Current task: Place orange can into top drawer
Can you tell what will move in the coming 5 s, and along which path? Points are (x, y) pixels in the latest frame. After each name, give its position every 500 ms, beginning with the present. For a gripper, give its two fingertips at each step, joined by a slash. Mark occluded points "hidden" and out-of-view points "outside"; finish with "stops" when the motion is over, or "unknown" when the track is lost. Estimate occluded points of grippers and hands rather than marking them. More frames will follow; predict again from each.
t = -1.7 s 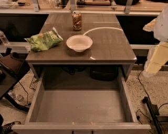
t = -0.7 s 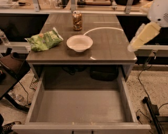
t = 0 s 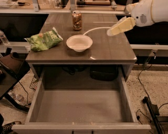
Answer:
robot gripper: (109, 33)/(113, 27) (105, 30)/(109, 24) (96, 28)/(100, 22) (85, 26)/(90, 20) (75, 24)/(80, 17) (71, 21)/(76, 15) (69, 19)/(75, 13) (68, 19)/(74, 13) (67, 20)/(74, 14) (68, 20)/(74, 15) (70, 18)/(74, 15)

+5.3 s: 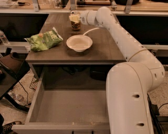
orange can: (76, 21) (75, 21) (75, 15) (79, 8) (89, 5) (100, 2) (111, 4) (120, 25) (130, 45) (137, 51) (137, 57)
robot gripper: (70, 18)/(73, 15) (69, 18)/(73, 16) (69, 12)/(72, 9) (69, 6)/(72, 3) outside outside (104, 0)/(108, 0) (114, 23)/(118, 18) (124, 45)/(128, 36) (130, 52)/(134, 42) (130, 57)/(135, 47)

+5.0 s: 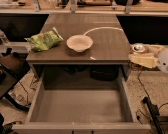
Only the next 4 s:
orange can: (137, 57) (125, 75) (111, 83) (99, 88) (90, 91) (82, 93) (74, 97) stops
robot gripper: (130, 57)/(135, 47) (119, 76)/(123, 66) (105, 85)/(109, 75) (93, 90)/(98, 80) (85, 93)/(89, 82) (77, 97)/(81, 85) (69, 100)/(73, 88) stops

